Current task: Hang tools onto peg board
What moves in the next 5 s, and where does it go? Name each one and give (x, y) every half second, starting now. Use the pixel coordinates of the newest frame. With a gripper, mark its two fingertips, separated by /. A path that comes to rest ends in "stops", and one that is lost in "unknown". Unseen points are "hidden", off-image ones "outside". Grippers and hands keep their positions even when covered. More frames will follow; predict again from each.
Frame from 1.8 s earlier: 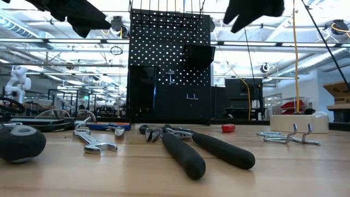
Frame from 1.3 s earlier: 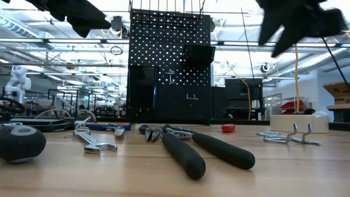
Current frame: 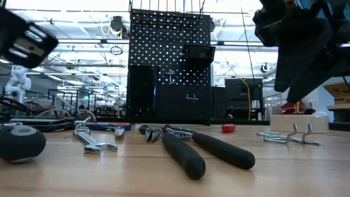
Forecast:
double-prong metal hook: (289, 136) (289, 136) (289, 136) (289, 136) (289, 136) (289, 136) (302, 119) (240, 36) (221, 33) (209, 32) hidden
robot's left gripper: outside (64, 63)/(50, 54) (109, 64)/(104, 58) (95, 95)/(86, 91) (134, 74)/(129, 74) (137, 76)/(131, 76) (132, 72)/(126, 71) (128, 15)/(123, 10) (114, 18)/(113, 13) stops
robot's right gripper: (278, 90)/(289, 101) (233, 64)/(237, 69) (251, 78)/(254, 78) (275, 90)/(281, 93) (304, 126)/(313, 128) (303, 134)/(310, 135) (304, 118)/(304, 118) (244, 39)/(244, 39) (216, 23)/(216, 23) (207, 44)/(207, 44) (206, 40)/(209, 41)

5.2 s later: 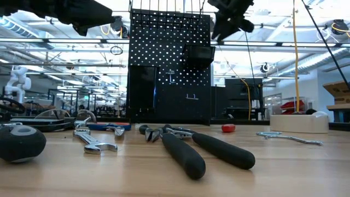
long metal hook: (294, 140) (294, 140) (294, 140) (295, 140) (298, 140) (282, 108) (247, 59) (218, 42) (206, 30) (203, 37) (201, 43)
robot's left gripper: (114, 19)/(112, 13) (113, 15)/(109, 7) (113, 10)/(109, 1) (113, 12)/(109, 4) (113, 15)/(108, 7) (113, 15)/(108, 7) (113, 14)/(109, 6) (113, 16)/(109, 8) stops
robot's right gripper: (213, 40)/(218, 42) (236, 50)/(241, 54) (268, 99)/(271, 103) (277, 134)/(280, 134) (295, 150)/(295, 150) (279, 114)/(279, 114) (245, 59)/(245, 59) (218, 40)/(218, 40) (206, 31)/(206, 31) (204, 37)/(204, 37) (199, 43)/(199, 43)

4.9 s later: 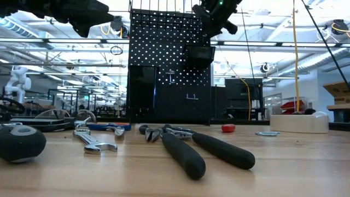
curved metal hook: (267, 134) (267, 134) (267, 134) (267, 134) (267, 134) (267, 134) (267, 134) (268, 134) (227, 61) (213, 39) (208, 32)
robot's left gripper: (112, 17)/(108, 10) (112, 18)/(108, 11) (112, 23)/(108, 16) (128, 35)/(125, 31) (134, 74)/(133, 70) (133, 89)/(132, 86) (133, 89)/(131, 85) (132, 88)/(131, 84) (133, 88)/(131, 84) (146, 52)/(143, 45) (141, 44)/(144, 41)
robot's right gripper: (200, 42)/(200, 42) (199, 43)/(202, 44) (206, 44)/(210, 45) (233, 48)/(237, 50) (281, 101)/(278, 102) (274, 123)/(268, 121) (273, 140)/(268, 138) (266, 133)/(266, 133) (225, 59)/(225, 59) (209, 25)/(209, 25) (211, 33)/(211, 33)

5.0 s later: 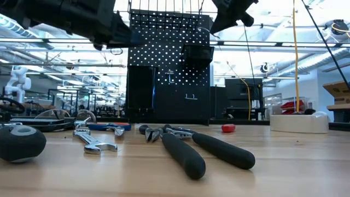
curved metal hook: (208, 32) (202, 40) hidden hidden hidden hidden hidden hidden hidden hidden hidden
red-handled screwdriver: (215, 129) (215, 129) (215, 129) (215, 129) (215, 129) (215, 129) (215, 129) (215, 129) (215, 129) (215, 129) (217, 104)
robot's left gripper: (141, 44)/(144, 41) (140, 44)/(144, 42) (140, 46)/(143, 44) (140, 46)/(143, 44) (141, 49)/(143, 48) (144, 52)/(139, 48) (188, 84)/(186, 85) (202, 116)/(200, 117) (202, 130)/(200, 132) (194, 136)/(194, 136) (201, 103)/(201, 103)
robot's right gripper: (211, 33)/(211, 33) (204, 43)/(204, 43) (203, 43)/(203, 43) (200, 39)/(204, 40) (201, 30)/(204, 32) (214, 53)/(218, 56) (237, 86)/(238, 89) (246, 86)/(246, 89) (246, 86)/(246, 89) (245, 86)/(245, 89) (248, 84)/(248, 88)

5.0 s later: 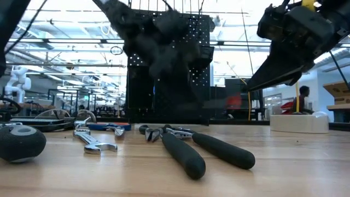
red-handled screwdriver: (217, 104) (214, 7) hidden hidden hidden hidden hidden hidden (175, 10) (165, 21) (163, 37)
robot's left gripper: (201, 103)/(201, 103) (196, 18)/(196, 18) outside outside outside outside outside (163, 0)/outside (145, 0)/outside outside outside
robot's right gripper: (248, 84)/(248, 88) (266, 29)/(263, 37) outside outside outside outside outside outside outside (159, 22)/(159, 22) (165, 42)/(165, 42)

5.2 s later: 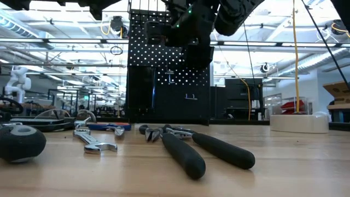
red-handled screwdriver: (165, 44) (166, 46) (167, 46) (167, 46) (166, 46) (165, 47) (165, 47) (164, 47) (176, 44) (207, 37) (237, 31)
robot's left gripper: outside outside outside outside outside outside outside outside outside (120, 14)/(121, 9) (118, 40)/(121, 38)
robot's right gripper: (168, 44)/(168, 44) (170, 45)/(170, 45) (169, 43)/(169, 43) (171, 45)/(171, 45) (171, 45)/(171, 45) (165, 45)/(165, 45) (160, 44)/(160, 44) (163, 49)/(163, 49) (164, 43)/(164, 43) (165, 33)/(165, 33) (234, 40)/(234, 40)

